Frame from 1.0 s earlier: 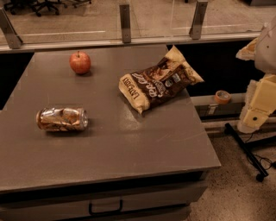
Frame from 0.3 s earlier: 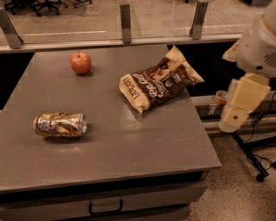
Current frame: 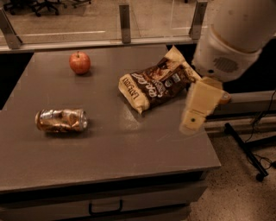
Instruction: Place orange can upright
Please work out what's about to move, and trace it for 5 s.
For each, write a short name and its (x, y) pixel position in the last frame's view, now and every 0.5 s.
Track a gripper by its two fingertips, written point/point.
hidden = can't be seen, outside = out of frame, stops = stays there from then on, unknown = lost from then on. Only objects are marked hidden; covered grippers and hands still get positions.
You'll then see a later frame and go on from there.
orange soda can: (62, 120) (61, 122) (60, 125) (61, 121) (61, 123) (61, 124) (61, 122) (61, 121) (61, 120) (56, 110) (47, 113)
robot gripper: (187, 130)/(193, 63) (139, 136)/(148, 71) (112, 139)/(122, 76) (99, 140)/(110, 79) (76, 144)/(87, 85) (57, 147)/(68, 91) (45, 149)/(56, 96) (47, 142)/(55, 103) (49, 134)/(54, 110) (44, 123)/(49, 101) (33, 123)/(39, 101)

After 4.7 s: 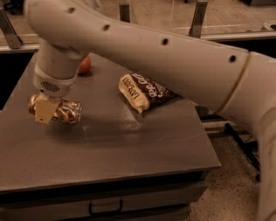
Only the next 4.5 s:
orange soda can: (55, 109) (44, 115) (53, 110) (73, 103) (86, 101) (91, 103) (95, 106) (97, 107) (97, 109) (96, 110)
robot gripper: (42, 121)/(48, 99) (28, 125)/(35, 102) (37, 117)/(44, 95) (57, 107)/(64, 87) (72, 106)/(77, 87) (78, 107)/(83, 88) (82, 109)/(87, 90) (84, 111)/(88, 92) (88, 121)/(98, 90) (100, 138)/(120, 86)

